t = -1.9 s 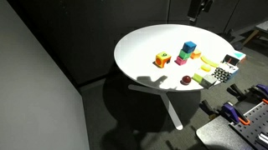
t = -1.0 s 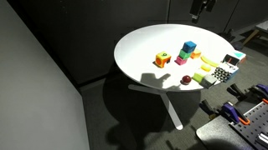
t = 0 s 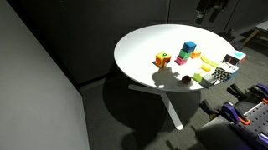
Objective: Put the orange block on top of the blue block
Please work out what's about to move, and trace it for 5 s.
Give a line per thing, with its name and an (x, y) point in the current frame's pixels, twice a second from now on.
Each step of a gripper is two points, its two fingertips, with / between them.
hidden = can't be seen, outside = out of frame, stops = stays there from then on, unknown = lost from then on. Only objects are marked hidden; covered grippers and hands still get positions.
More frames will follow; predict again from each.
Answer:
gripper: (211, 22)/(199, 25) (214, 27)/(201, 30) (215, 28)/(203, 31) (216, 29)/(203, 32) (221, 28)/(207, 30) (223, 24)/(209, 26) (225, 25)/(211, 27) (222, 28)/(208, 31) (220, 32)/(207, 35) stops

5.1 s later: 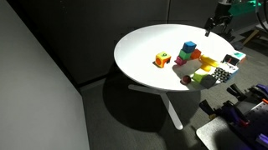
orange block: (195, 54) (195, 54) (195, 54) (195, 54) (195, 54) (195, 54) (195, 54) (195, 54) (195, 54) (197, 51) (199, 45)
gripper: (219, 33)/(207, 36) (218, 34)/(206, 37) (214, 34)/(202, 37) (211, 38)/(200, 41) (208, 42)/(198, 45) (205, 44)/(195, 47) (203, 47)/(193, 50) (202, 49)/(192, 52) (199, 51)/(193, 53) (200, 48)/(194, 50) (202, 42)/(196, 44)

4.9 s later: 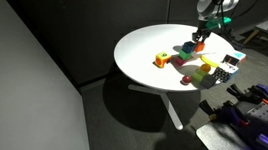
orange block: (199, 47) (200, 40) (200, 34) (199, 31) (196, 32) (194, 34) (193, 35) (192, 36) (192, 37) (193, 38) (193, 39)
gripper: (202, 44)/(196, 46) (204, 37)/(198, 39) (205, 30)/(199, 32) (203, 28)/(196, 30) (200, 29)/(193, 31) (197, 32)/(191, 34) (196, 32)/(189, 35) (195, 33)/(189, 35) (196, 35)/(189, 37) (197, 35)/(190, 37) (198, 36)/(191, 38)

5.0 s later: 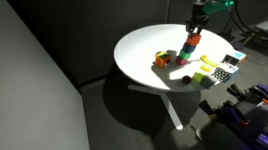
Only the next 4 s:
gripper: (198, 36)/(191, 38) (199, 35)/(190, 38) (201, 34)/(189, 37) (201, 33)/(189, 37) (202, 31)/(189, 35) (203, 27)/(191, 31) (211, 28)/(198, 31) (219, 25)/(205, 29) (225, 20)/(211, 24)

